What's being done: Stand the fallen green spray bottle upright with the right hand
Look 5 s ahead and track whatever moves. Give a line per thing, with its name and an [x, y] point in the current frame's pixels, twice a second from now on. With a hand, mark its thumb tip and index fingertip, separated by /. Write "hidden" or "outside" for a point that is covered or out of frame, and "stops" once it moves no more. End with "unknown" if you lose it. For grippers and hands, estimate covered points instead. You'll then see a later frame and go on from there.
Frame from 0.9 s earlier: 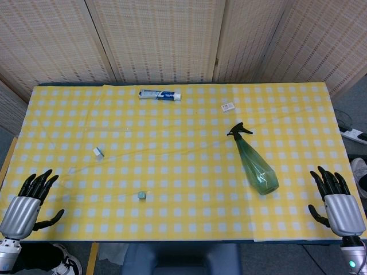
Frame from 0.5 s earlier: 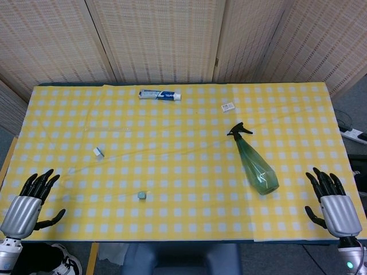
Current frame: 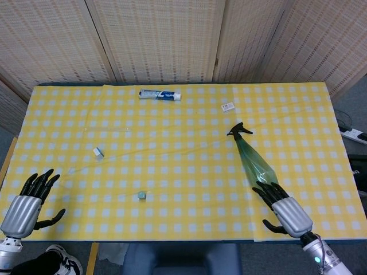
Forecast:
green spray bottle: [255, 162] [255, 162] [267, 154] [273, 141] [286, 134] [280, 135] [279, 135] [279, 135] [278, 133] [267, 133] [258, 154]
left robot hand: [65, 210]/[60, 175] [62, 209]/[56, 175] [61, 207]/[55, 174] [62, 208]/[55, 173] [62, 208]/[55, 174] [57, 207]/[49, 172] [50, 206]/[41, 171] [46, 205]/[35, 170] stops
right robot hand: [264, 221]/[253, 188] [251, 223]/[239, 192] [272, 203]/[264, 172] [289, 179]/[287, 148] [301, 165]/[305, 133] [282, 150]/[290, 120] [280, 147]/[293, 121] [279, 146]/[294, 122] [282, 145]/[293, 122] [277, 147]/[278, 125] [270, 166]/[266, 144]

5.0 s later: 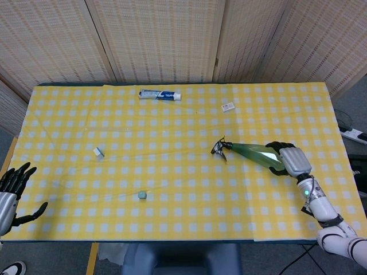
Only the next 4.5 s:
green spray bottle: [259, 155] [263, 154] [264, 154] [264, 154] [261, 148] [246, 144] [239, 152] [243, 159] [244, 161] [244, 162]
left robot hand: [47, 203]/[36, 168] [48, 203]/[37, 168] [45, 205]/[33, 170] [39, 207]/[26, 171] [38, 206]/[25, 170] [39, 206]/[26, 170] [41, 206]/[28, 170] [42, 207]/[33, 176] [44, 208]/[36, 180] [45, 209]/[35, 176]
right robot hand: [270, 167]/[266, 146] [271, 168]/[267, 140] [259, 165]/[255, 135] [246, 160]/[243, 135] [240, 149]/[240, 129] [233, 140]/[237, 125] [234, 150]/[240, 134] [240, 162]/[246, 139] [247, 165]/[257, 132] [258, 169]/[272, 131]

